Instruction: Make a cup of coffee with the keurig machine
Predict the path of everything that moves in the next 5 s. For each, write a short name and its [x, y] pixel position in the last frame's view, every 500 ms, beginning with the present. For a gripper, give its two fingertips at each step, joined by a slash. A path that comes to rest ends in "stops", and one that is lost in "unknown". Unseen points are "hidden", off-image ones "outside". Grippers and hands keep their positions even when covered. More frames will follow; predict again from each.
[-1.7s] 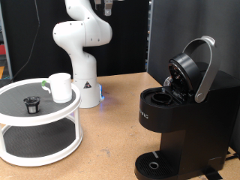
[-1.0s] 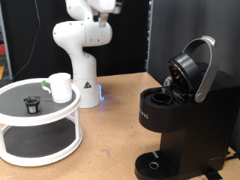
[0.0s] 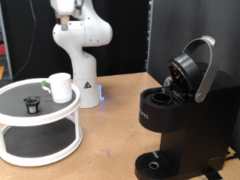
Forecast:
white robot gripper: [64, 30]/[59, 24] [48, 35]/[45, 30] [31, 40]/[30, 36] [28, 44]/[28, 39] [21, 48]/[22, 43] [24, 63]/[24, 56] [29, 84]/[29, 75] [32, 100]/[32, 91] [32, 106]/[32, 97] [31, 109]/[32, 101] [30, 107]/[31, 102]

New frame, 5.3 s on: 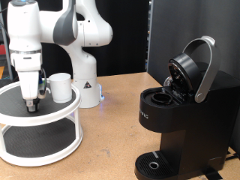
black reusable coffee pod: [32, 103] [35, 91] [38, 78] [53, 69] [75, 65] [95, 60] [107, 59] [118, 59] [122, 60] [129, 62] [135, 65]
white robot gripper: [30, 106]/[31, 102] [33, 92]/[34, 88] [36, 79]/[37, 75] [50, 70]/[52, 66] [71, 65]/[74, 62] [91, 60]/[94, 57] [104, 59]/[106, 56] [117, 60]/[116, 56] [121, 60]/[118, 57] [128, 62]/[124, 59] [135, 64]/[129, 61]

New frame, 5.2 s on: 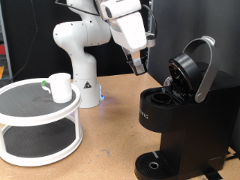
black reusable coffee pod: [138, 66] [141, 70] [151, 74] [157, 82] [159, 88] [160, 93] [161, 98] [162, 101] stops
white robot gripper: [138, 65]/[132, 62] [141, 69]/[135, 67] [151, 73]/[143, 70] [159, 81]/[151, 78] [161, 88]/[152, 84] [161, 94]/[153, 90] [163, 98]/[153, 91] [165, 102]/[152, 91] [161, 99]/[147, 87] [156, 85]/[144, 75] [152, 71]/[140, 63]

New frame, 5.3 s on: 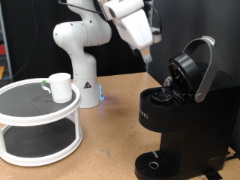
black Keurig lid with silver handle: [193, 70] [193, 70] [193, 70] [193, 70] [193, 70] [193, 70] [193, 70] [193, 70] [192, 70] [192, 70] [186, 71]
white robot gripper: [149, 62]/[138, 55] [154, 52]/[142, 46] [158, 42]/[145, 37] [176, 40]/[163, 36] [193, 37]/[181, 34] [203, 33]/[195, 32] [207, 30]/[202, 29] [213, 31]/[208, 31] [215, 36]/[209, 35] [215, 40]/[210, 39] [195, 37]/[189, 36]

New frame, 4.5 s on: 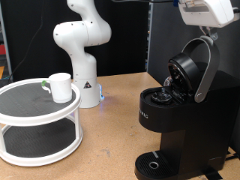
black Keurig lid with silver handle: [192, 70] [186, 71] [177, 79] [172, 87] [171, 91] stops
white robot gripper: [215, 40]/[210, 39] [195, 37]/[189, 36] [168, 49]/[163, 49] [152, 75]/[149, 73] [148, 87]/[144, 85] [149, 84]/[145, 82] [150, 76]/[146, 75] [145, 68]/[141, 67] [131, 64]/[128, 61] [126, 62]/[125, 59] [121, 61]/[122, 57]

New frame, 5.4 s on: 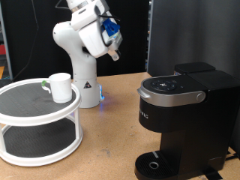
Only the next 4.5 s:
white robot gripper: [117, 60]/[120, 55] [105, 55]/[109, 49] [92, 49]/[96, 44] [77, 43]/[80, 39] [64, 39]/[67, 36] [55, 36]/[57, 32] [44, 33]/[47, 29] [37, 33]/[39, 29] [36, 38]/[39, 34] [37, 49]/[40, 45]

